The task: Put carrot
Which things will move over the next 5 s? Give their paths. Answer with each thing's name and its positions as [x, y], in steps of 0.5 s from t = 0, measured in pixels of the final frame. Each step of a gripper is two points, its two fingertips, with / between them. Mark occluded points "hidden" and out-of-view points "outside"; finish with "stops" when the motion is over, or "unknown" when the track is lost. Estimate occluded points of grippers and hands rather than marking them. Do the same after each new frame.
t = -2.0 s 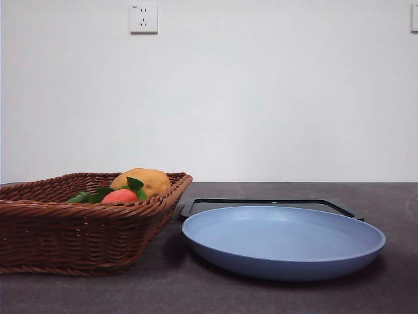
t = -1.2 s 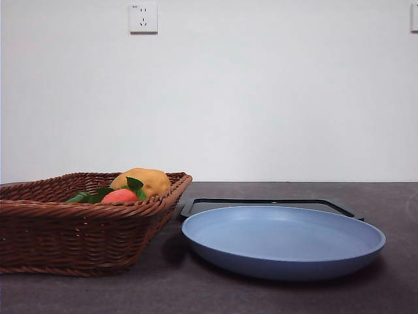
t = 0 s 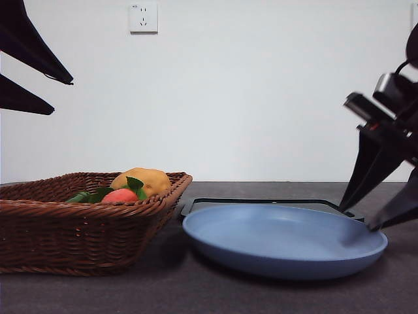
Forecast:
blue plate: [285, 241] [289, 242] [284, 242] [296, 227] [325, 184] [328, 183] [328, 183] [327, 185] [328, 191] [310, 202] [267, 194]
orange carrot with green leaves: [111, 200] [111, 200] [111, 200] [111, 200] [111, 200] [113, 199] [149, 143] [238, 44] [284, 148] [280, 182] [250, 181]
left gripper: [72, 82]/[54, 111] [69, 90]/[48, 116] [70, 90]/[49, 114] [85, 100]/[60, 122] [122, 146]/[90, 159] [129, 207]/[99, 206] [151, 151]/[135, 146] [245, 45]/[225, 44] [308, 154]/[279, 152] [263, 53]/[238, 69] outside
right gripper: [341, 210]/[370, 228] [353, 203]/[383, 219] [361, 226]/[379, 230] [378, 215]/[391, 215] [411, 170]/[417, 173] [415, 167]/[417, 171] [415, 167]/[417, 171] [415, 168]/[417, 172] [417, 171]/[417, 175] [389, 188]/[398, 188] [324, 186]/[330, 186]

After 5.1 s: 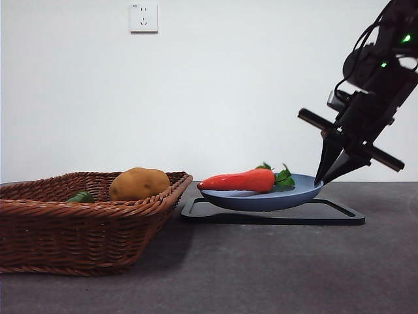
blue plate: [261, 192] [268, 202] stops
orange carrot with green leaves: [246, 181] [254, 189] stops
right gripper: [315, 185]/[321, 185] [318, 169]/[331, 173] [327, 95]/[339, 101] [336, 8]/[340, 13] outside outside outside outside outside outside outside

